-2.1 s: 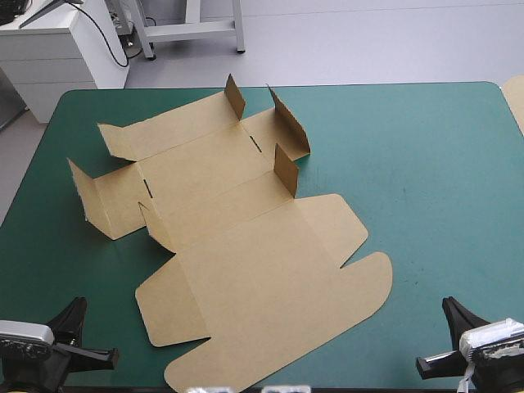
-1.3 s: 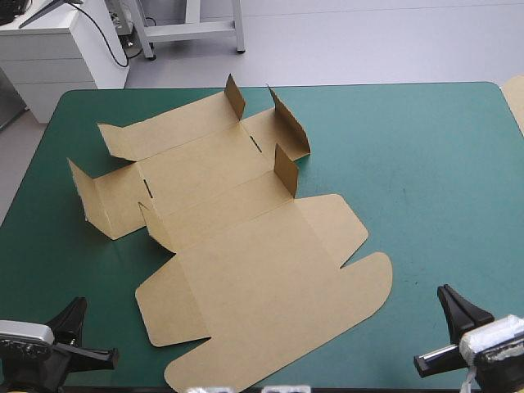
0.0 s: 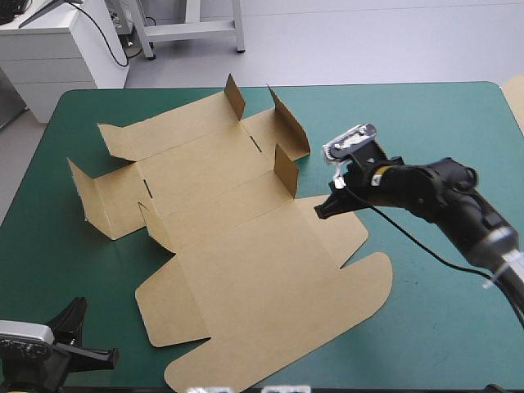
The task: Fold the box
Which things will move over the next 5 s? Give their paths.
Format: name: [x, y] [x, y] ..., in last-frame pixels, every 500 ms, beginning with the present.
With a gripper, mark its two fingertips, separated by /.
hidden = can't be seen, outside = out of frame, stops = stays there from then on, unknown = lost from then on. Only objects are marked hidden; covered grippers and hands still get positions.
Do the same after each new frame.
brown cardboard box: [241, 236] [241, 236] [241, 236] [245, 237] [255, 241] [262, 246] [268, 250] stops
left gripper: [77, 299]/[84, 299] [77, 299]/[84, 299] [77, 299]/[84, 299] [77, 299]/[84, 299] [77, 299]/[84, 299] [77, 299]/[84, 299] [69, 297]/[76, 297] [27, 277]/[35, 277] [30, 240]/[36, 241] [64, 244]/[68, 247] [105, 239]/[105, 244]
right gripper: [331, 186]/[341, 179] [292, 171]/[308, 159] [282, 176]/[295, 166] [284, 180]/[290, 175] [283, 176]/[288, 170] [274, 177]/[278, 167] [273, 167]/[279, 155] [308, 123]/[330, 112] [340, 151]/[367, 144] [399, 176]/[428, 171] [443, 214]/[480, 208]

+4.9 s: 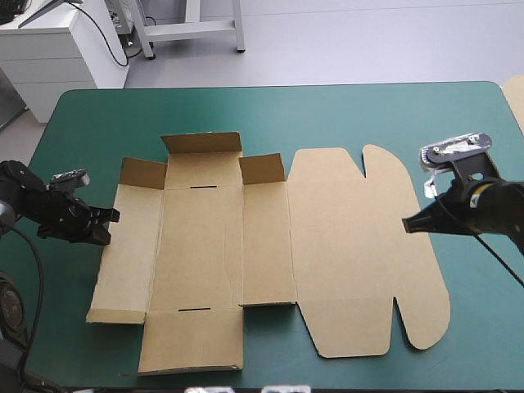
brown cardboard box: [268, 250] [268, 250] [268, 250] [268, 250] [269, 250] [270, 250] [278, 254] [289, 256] [296, 258] [293, 259] [289, 259]
left gripper: [106, 238]/[107, 243] [102, 242]/[98, 249] [114, 242]/[83, 254] [124, 247]/[99, 255] [133, 251]/[116, 256] [142, 256]/[133, 258] [182, 184]/[176, 183] [218, 147]/[214, 143] [246, 147]/[244, 141] [257, 153]/[256, 147] [257, 157]/[257, 149]
right gripper: [438, 209]/[473, 202] [460, 235]/[507, 227] [459, 236]/[506, 228] [460, 236]/[506, 228] [460, 236]/[507, 228] [460, 236]/[507, 228] [460, 236]/[507, 228] [460, 236]/[507, 228] [460, 236]/[507, 228] [460, 236]/[507, 228] [432, 194]/[466, 186]

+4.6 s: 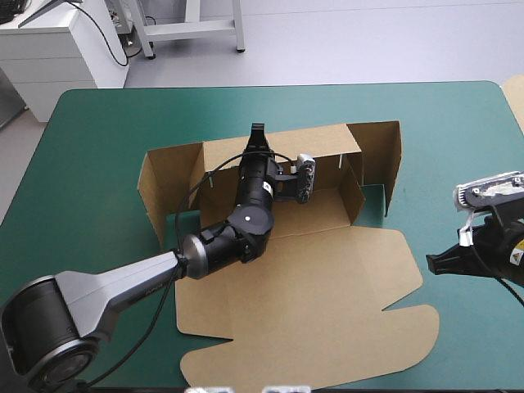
brown cardboard box: [292, 259] [288, 260] [285, 260] [285, 261] [284, 261] [283, 261] [282, 261] [281, 261] [278, 262] [281, 258] [285, 249]
left gripper: [258, 156]/[258, 149] [256, 157]/[256, 150] [255, 158]/[255, 150] [254, 158]/[254, 149] [253, 157]/[253, 149] [253, 157]/[253, 149] [253, 157]/[253, 149] [252, 157]/[252, 149] [251, 158]/[251, 147] [255, 169]/[255, 142] [256, 175]/[256, 139]
right gripper: [460, 236]/[507, 228] [421, 178]/[451, 170] [394, 146]/[413, 138] [387, 153]/[400, 147] [380, 159]/[387, 155] [371, 182]/[374, 177] [350, 195]/[354, 189] [327, 198]/[339, 188] [325, 201]/[354, 182] [329, 190]/[343, 180] [329, 176]/[339, 169]

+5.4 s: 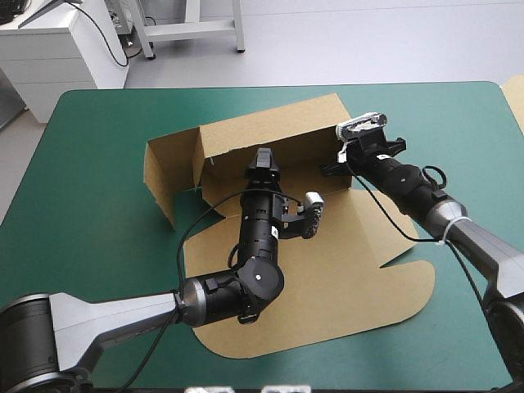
brown cardboard box: [288, 228] [292, 248] [292, 249] [292, 250] [292, 241] [295, 234] [304, 254] [310, 266] [311, 270] stops
left gripper: [264, 176]/[264, 150] [264, 178]/[264, 162] [189, 137]/[192, 124] [91, 123]/[96, 113] [81, 164]/[82, 160] [86, 175]/[87, 170] [87, 173]/[88, 169] stops
right gripper: [337, 156]/[346, 151] [337, 162]/[346, 157] [337, 162]/[345, 157] [337, 162]/[345, 157] [341, 148]/[349, 144] [355, 139]/[364, 136] [373, 165]/[382, 163] [377, 177]/[391, 176] [360, 170]/[387, 170] [353, 175]/[386, 176] [353, 189]/[388, 190]

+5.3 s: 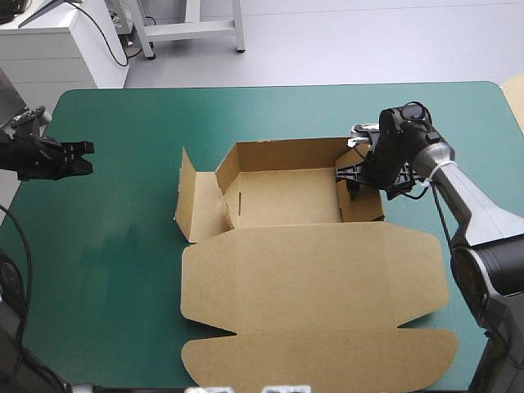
brown cardboard box: [311, 272] [310, 272] [307, 262] [303, 245] [309, 235] [319, 228] [323, 228] [326, 226] [320, 217] [314, 207] [308, 198]
left gripper: [91, 171]/[92, 167] [93, 171]/[93, 166] [105, 169]/[105, 165] [124, 167]/[124, 163] [163, 161]/[163, 157] [212, 153]/[212, 148] [224, 148]/[224, 143] [235, 144]/[235, 138] [238, 134]/[239, 128] [241, 125]/[242, 118] [242, 116]/[244, 109]
right gripper: [353, 196]/[390, 198] [362, 198]/[377, 197] [372, 184]/[380, 182] [384, 162]/[393, 160] [390, 150]/[400, 148] [393, 144]/[403, 142] [393, 142]/[403, 140] [392, 139]/[402, 137] [384, 132]/[395, 130] [376, 125]/[387, 123] [368, 119]/[380, 117]

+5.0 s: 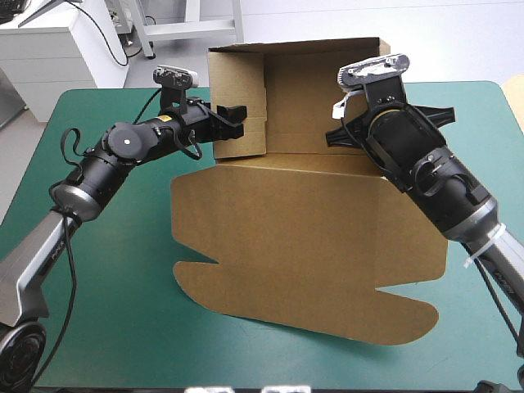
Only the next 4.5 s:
brown cardboard box: [308, 198] [304, 202] [299, 210] [289, 240] [293, 256] [292, 263] stops
left gripper: [243, 116]/[246, 109] [233, 115]/[221, 111] [224, 120]/[200, 118] [223, 152]/[206, 151] [230, 173]/[221, 173] [226, 181]/[216, 180] [201, 175]/[186, 171] [177, 170]/[156, 162] [155, 202]/[116, 193] [136, 289]/[64, 280]
right gripper: [368, 119]/[380, 117] [365, 121]/[376, 120] [361, 128]/[372, 127] [357, 156]/[367, 155] [357, 181]/[365, 181] [353, 187]/[364, 187] [356, 178]/[378, 178] [359, 170]/[392, 168] [355, 169]/[394, 168] [341, 180]/[380, 179]

